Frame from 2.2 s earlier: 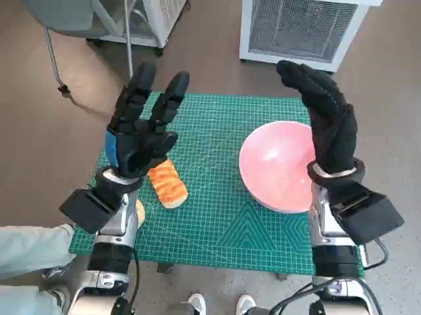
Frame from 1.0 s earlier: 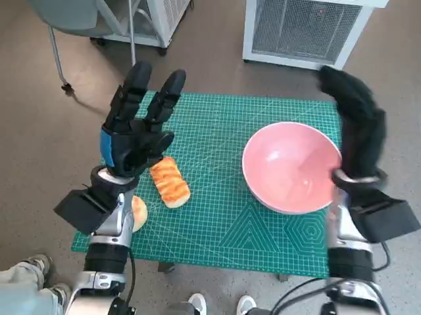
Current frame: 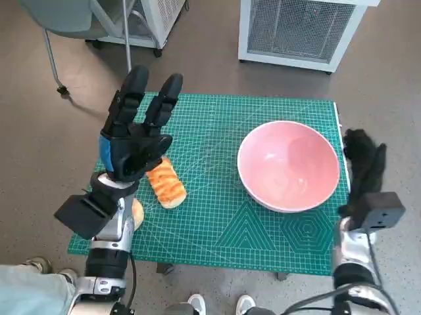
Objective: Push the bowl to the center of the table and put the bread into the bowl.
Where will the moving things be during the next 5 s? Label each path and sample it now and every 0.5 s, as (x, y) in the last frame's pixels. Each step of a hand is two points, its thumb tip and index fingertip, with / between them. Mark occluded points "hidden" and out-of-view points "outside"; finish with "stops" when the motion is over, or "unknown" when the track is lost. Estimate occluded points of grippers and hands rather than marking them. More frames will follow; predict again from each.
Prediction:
pink bowl: (289, 167) (267, 165) (245, 163) (234, 162) stops
hand on the left: (169, 138)/(141, 68) (166, 140)/(137, 70) (162, 142)/(134, 73) (160, 144)/(131, 75) (156, 143)/(128, 75) (155, 137)/(137, 69) (158, 139)/(157, 76) (154, 147)/(168, 92) (147, 171)/(175, 127) (142, 193)/(180, 159) (142, 199)/(179, 171)
hand on the right: (383, 145)/(349, 133) (355, 132)/(323, 122) (326, 118)/(297, 111) (314, 109)/(286, 103) (324, 98)/(288, 85) (333, 103)/(280, 76) (334, 107)/(272, 79) (334, 106)/(273, 79) (334, 106)/(274, 79) (335, 107)/(274, 80) (338, 110)/(277, 81)

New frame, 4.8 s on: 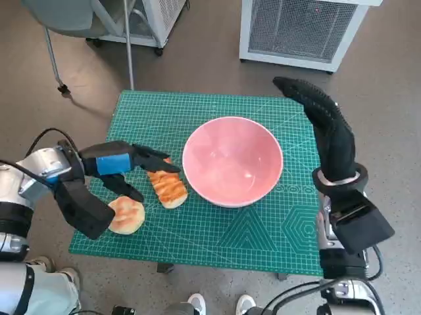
long striped bread: (167, 182) (167, 182) (169, 179) (172, 176) (171, 177) (163, 183) (147, 164) (162, 127) (207, 130) (241, 150) (237, 158)
hand on the left: (142, 199)/(179, 171) (143, 198)/(179, 171) (150, 195)/(182, 168) (158, 193)/(186, 166) (162, 192)/(188, 169) (158, 195)/(183, 181) (138, 175)/(167, 163) (147, 137)/(187, 122) (192, 138)/(232, 124) (232, 159)/(264, 146) (231, 165)/(265, 142)
hand on the right: (337, 108)/(276, 80) (339, 113)/(280, 83) (340, 114)/(281, 85) (340, 116)/(283, 87) (341, 117)/(284, 88) (342, 118)/(285, 88) (341, 118)/(285, 90) (342, 117)/(285, 90) (344, 118)/(286, 90) (349, 119)/(290, 89) (352, 121)/(294, 91)

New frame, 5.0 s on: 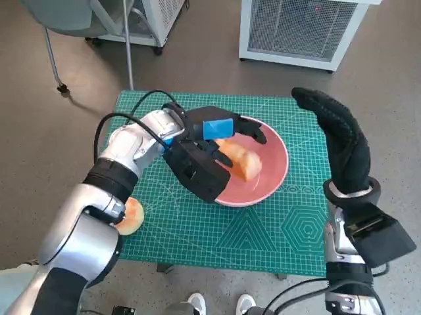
long striped bread: (237, 158) (232, 177) (239, 159) (239, 165) stops
round bread bun: (124, 215) (124, 215) (124, 215) (124, 215) (124, 215) (124, 215) (124, 215) (128, 211) (122, 217) (139, 189) (181, 140)
hand on the left: (231, 165)/(265, 142) (219, 163)/(258, 124) (157, 165)/(195, 105) (107, 196)/(143, 135) (102, 219)/(134, 159) (113, 226)/(144, 172) (124, 235)/(153, 188) (129, 230)/(158, 195) (123, 231)/(146, 212) (138, 207)/(157, 192) (178, 166)/(193, 152)
hand on the right: (352, 121)/(294, 91) (354, 123)/(294, 89) (363, 133)/(295, 87) (362, 131)/(291, 87) (359, 129)/(287, 88) (359, 128)/(286, 87) (361, 128)/(288, 87) (363, 128)/(289, 87) (363, 129)/(289, 88) (360, 127)/(288, 87) (358, 128)/(287, 88)

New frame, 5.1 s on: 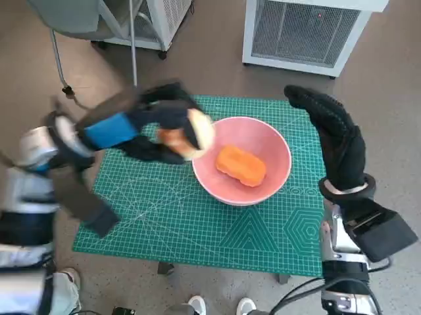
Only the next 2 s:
round bread bun: (186, 134) (221, 137) (230, 146) (245, 176) (228, 181)
hand on the left: (183, 161)/(198, 147) (219, 159)/(243, 143) (228, 164)/(260, 142) (234, 165)/(270, 118) (221, 144)/(245, 76)

